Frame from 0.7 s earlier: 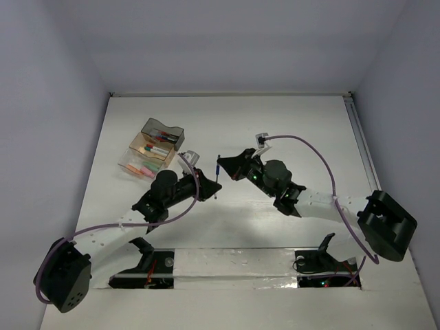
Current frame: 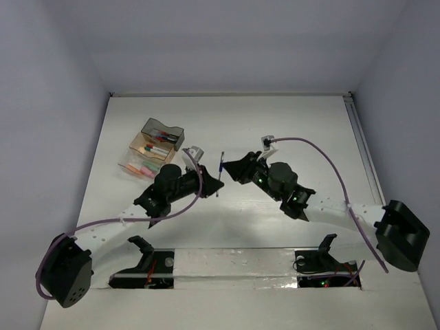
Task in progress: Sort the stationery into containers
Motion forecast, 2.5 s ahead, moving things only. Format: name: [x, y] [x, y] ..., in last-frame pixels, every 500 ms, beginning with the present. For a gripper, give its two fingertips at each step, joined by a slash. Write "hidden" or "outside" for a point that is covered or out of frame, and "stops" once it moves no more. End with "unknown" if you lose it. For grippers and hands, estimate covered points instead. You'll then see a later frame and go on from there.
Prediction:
blue pen: [220, 174] [185, 137] [162, 118] hidden hidden hidden
robot's left gripper: [221, 181]/[223, 182] [207, 141]/[209, 141] [167, 123]/[168, 122] [169, 131]/[169, 129] [166, 131]/[167, 130] [161, 132]/[167, 124]
robot's right gripper: [221, 165]/[225, 164] [243, 166]/[256, 162] [239, 184]/[256, 179] [235, 192]/[251, 185] stops

